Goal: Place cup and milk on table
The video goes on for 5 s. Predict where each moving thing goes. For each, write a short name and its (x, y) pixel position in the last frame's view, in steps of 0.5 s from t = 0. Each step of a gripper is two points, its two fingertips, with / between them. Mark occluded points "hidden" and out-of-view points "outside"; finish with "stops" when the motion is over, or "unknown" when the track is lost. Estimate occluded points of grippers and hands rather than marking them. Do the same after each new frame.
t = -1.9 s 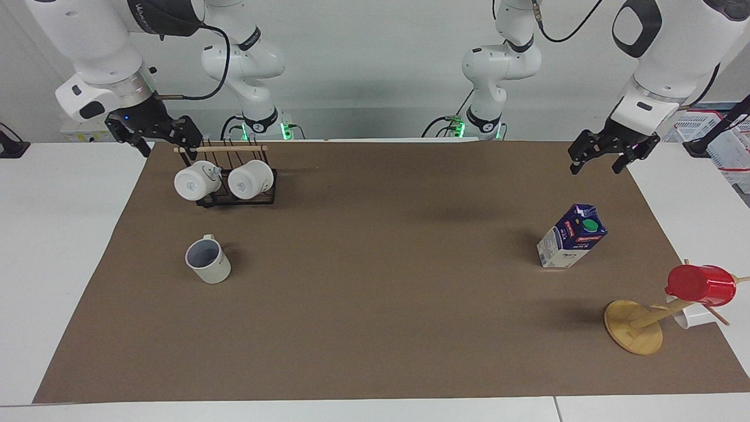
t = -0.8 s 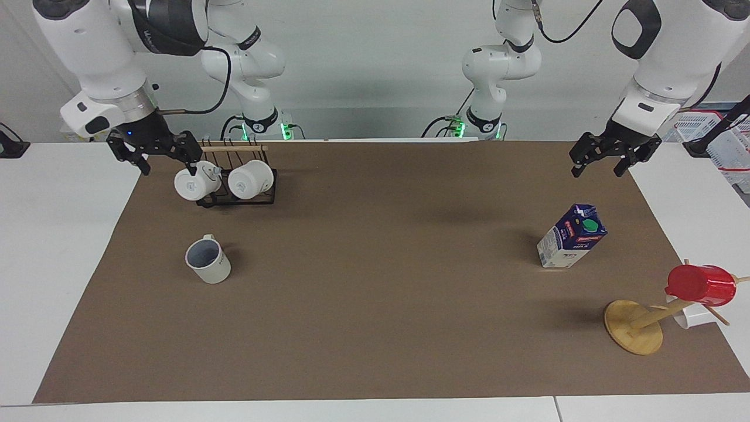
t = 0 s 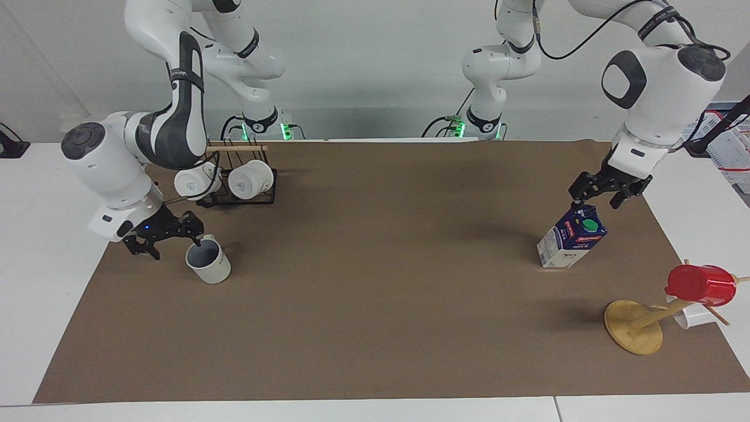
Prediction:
white mug with dark interior: (207, 259) (207, 259) (208, 259) (216, 254) (271, 242) (334, 238) (352, 244) (358, 246) stops
blue and white milk carton: (571, 237) (571, 237) (571, 237) (571, 237) (571, 237) (576, 238) (575, 235) (530, 236) (453, 240) (422, 242) (409, 243)
robot's left gripper: (577, 207)/(614, 204) (571, 223)/(605, 219) (569, 227)/(603, 223) (571, 228)/(605, 224) (574, 230)/(592, 229) (590, 223)/(606, 221) (597, 214)/(614, 213) (532, 220)/(548, 218) (449, 226)/(466, 225) (419, 229)/(435, 227) (404, 230)/(419, 228)
robot's right gripper: (158, 257)/(196, 245) (168, 261)/(204, 248) (183, 262)/(202, 255) (195, 257)/(197, 257) (257, 242)/(258, 241) (334, 234)/(336, 234) (344, 246)/(346, 245) (343, 247)/(344, 247) (341, 248)/(347, 247) (281, 237)/(317, 237) (222, 186)/(262, 191)

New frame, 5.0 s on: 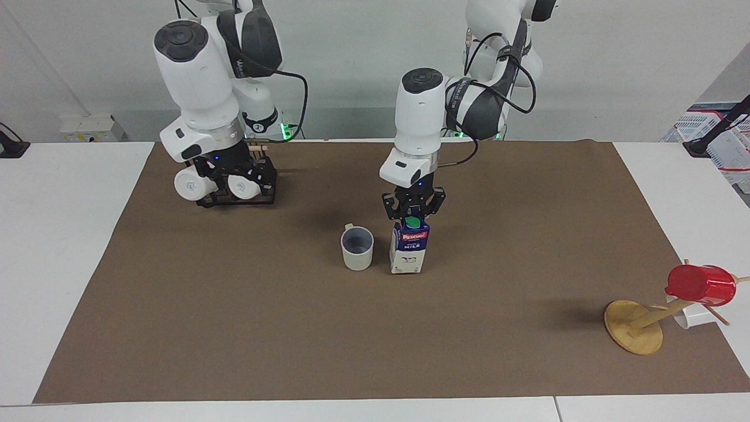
robot's left gripper: (404, 230)/(419, 228) (393, 226)/(409, 223) (389, 225)/(409, 222) (388, 219)/(424, 213) (452, 198)/(490, 193) (520, 195)/(559, 193) (556, 172)/(596, 171) stops
robot's right gripper: (223, 187)/(263, 192) (170, 164)/(209, 168) (141, 142)/(182, 146) (143, 145)/(186, 148) (151, 149)/(194, 151) stops

